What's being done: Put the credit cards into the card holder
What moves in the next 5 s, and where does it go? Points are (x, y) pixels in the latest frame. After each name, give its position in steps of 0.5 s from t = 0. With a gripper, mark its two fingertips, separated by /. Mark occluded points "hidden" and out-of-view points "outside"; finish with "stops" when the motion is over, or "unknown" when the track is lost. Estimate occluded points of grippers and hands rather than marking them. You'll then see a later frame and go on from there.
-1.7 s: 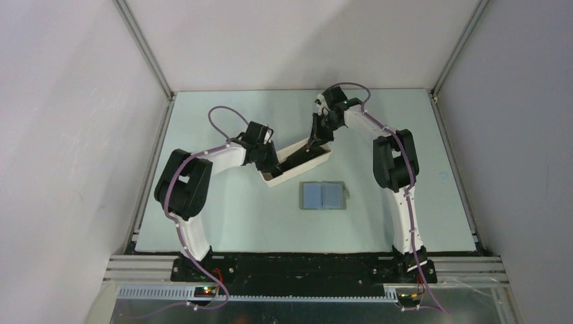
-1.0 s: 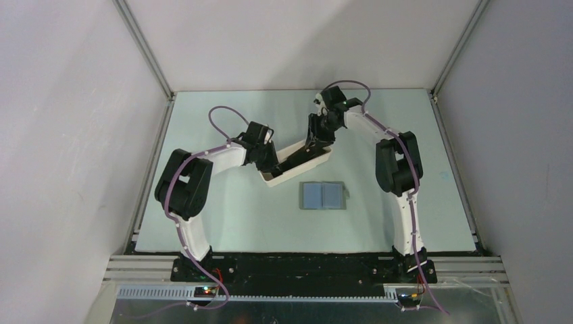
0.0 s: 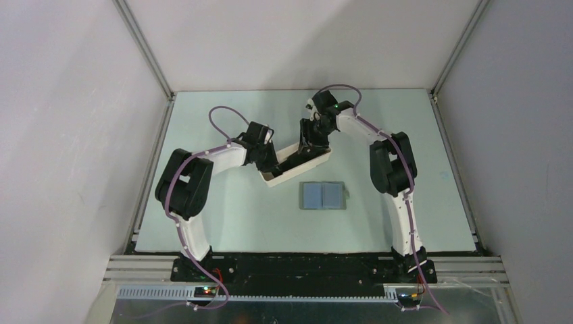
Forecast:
robot's right gripper: (299, 152)/(310, 153) (293, 154)/(302, 155) (295, 154)/(295, 154) (292, 152)/(292, 152) (295, 154)/(295, 154) (300, 147)/(304, 149) (291, 154)/(300, 157) (295, 160)/(297, 161) (298, 165)/(298, 165) (298, 165)/(298, 165) (300, 146)/(309, 149)

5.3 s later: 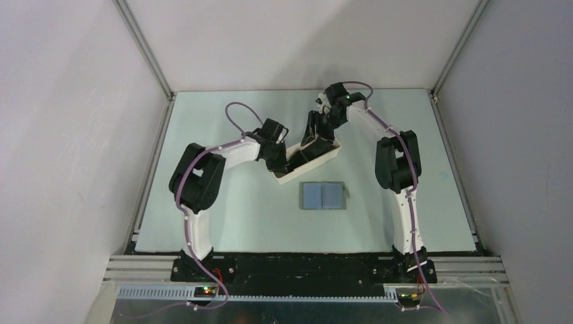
robot's right gripper: (302, 146)/(311, 149) (300, 151)/(304, 152) (302, 159)/(308, 160) (299, 160)/(303, 160) (296, 154)/(302, 156) (301, 152)/(310, 153) (293, 158)/(300, 159) (293, 152)/(305, 155) (296, 151)/(310, 153) (297, 154)/(304, 157) (290, 151)/(295, 154)

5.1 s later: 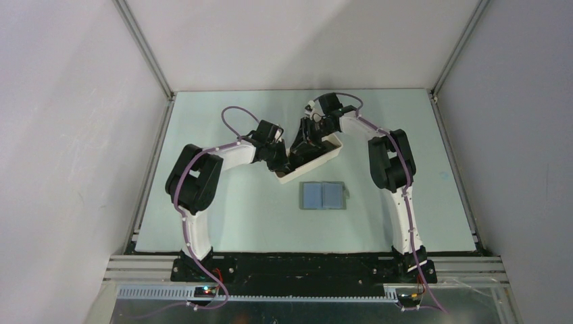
black credit card: (303, 154) (303, 155) (302, 155) (301, 156) (300, 155) (295, 154) (289, 153) (288, 159) (292, 169) (295, 174) (293, 156)
robot's left gripper: (292, 171)/(292, 171) (292, 171)/(292, 171) (292, 171)/(292, 171) (292, 171)/(292, 171) (287, 170)/(293, 168) (267, 151)/(280, 148) (253, 140)/(267, 140) (274, 152)/(280, 158) (296, 183)/(297, 186) (297, 170)/(297, 170) (293, 149)/(293, 149)
robot's right gripper: (290, 151)/(295, 154) (295, 155)/(300, 156) (293, 161)/(298, 162) (295, 163)/(296, 163) (294, 163)/(294, 163) (292, 153)/(292, 153) (292, 147)/(292, 147) (297, 163)/(297, 163) (301, 174)/(301, 174) (304, 160)/(312, 161) (295, 155)/(297, 157)

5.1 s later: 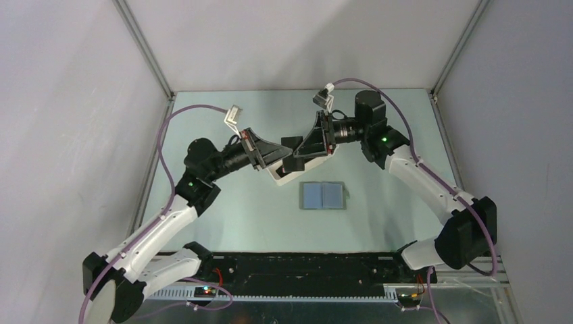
black credit card: (293, 154) (300, 157) (324, 187) (330, 187) (330, 179) (335, 183) (343, 182) (337, 188) (337, 194) stops
blue open card holder: (322, 195) (322, 195) (322, 195) (322, 195) (329, 194) (335, 194) stops
robot's left gripper: (293, 149)/(293, 149) (288, 158)/(294, 155) (289, 194)/(299, 190) (299, 198)/(306, 197) (306, 198)/(308, 197) (311, 197)/(312, 197) stops
robot's right gripper: (294, 154)/(294, 155) (301, 156)/(301, 156) (325, 187)/(325, 187) (331, 187)/(331, 187) (331, 179)/(331, 179) (336, 184)/(336, 184) (345, 183)/(345, 183) (335, 188)/(335, 188) (338, 194)/(338, 194) stops

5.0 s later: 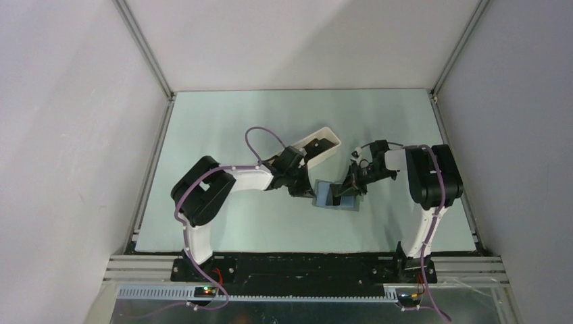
black credit card: (334, 195) (337, 193) (340, 192) (336, 197) (335, 199) (340, 199) (344, 199) (347, 198) (342, 198) (340, 198) (327, 200)
blue open card holder: (337, 195) (337, 196) (337, 197) (336, 199) (336, 200) (341, 200) (343, 201) (346, 201) (343, 201) (341, 200) (328, 200)
robot's left gripper: (314, 196)/(314, 196) (314, 196)/(314, 196) (315, 196)/(315, 196) (315, 196)/(315, 196) (315, 196)/(315, 196) (316, 196)/(316, 196) (316, 196)/(316, 196) (316, 196)/(318, 195) (320, 199)/(325, 196) (321, 198)/(321, 198) (303, 204)/(305, 203)
robot's right gripper: (335, 196)/(335, 196) (337, 194)/(337, 194) (340, 194)/(340, 194) (336, 199)/(336, 199) (333, 198)/(335, 200) (327, 192)/(340, 200) (328, 191)/(344, 201) (330, 192)/(348, 201) (325, 191)/(340, 201) (323, 190)/(337, 201) (311, 193)/(323, 203)

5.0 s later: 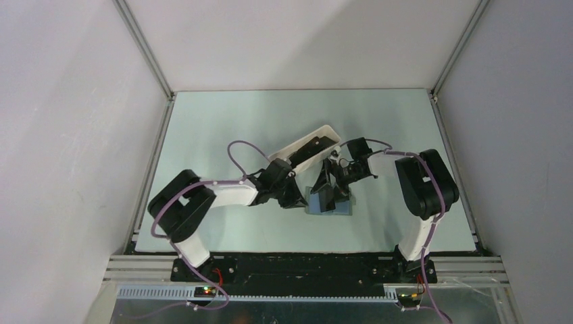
black credit card: (327, 200) (326, 200) (327, 200) (328, 200) (328, 200) (319, 199) (315, 199) (314, 199) (313, 199) (313, 199) (317, 198)
robot's left gripper: (306, 204)/(306, 203) (307, 203)/(307, 203) (308, 204)/(308, 204) (308, 204)/(308, 204) (308, 204)/(308, 204) (308, 204)/(308, 204) (308, 204)/(308, 204) (301, 203)/(301, 203) (298, 199)/(304, 195) (304, 200)/(310, 196) (312, 199)/(319, 196)
robot's right gripper: (311, 193)/(324, 203) (310, 192)/(322, 203) (310, 192)/(323, 203) (312, 195)/(329, 203) (317, 198)/(336, 204) (309, 199)/(327, 204) (305, 196)/(322, 200) (314, 194)/(327, 196) (327, 202)/(327, 202) stops

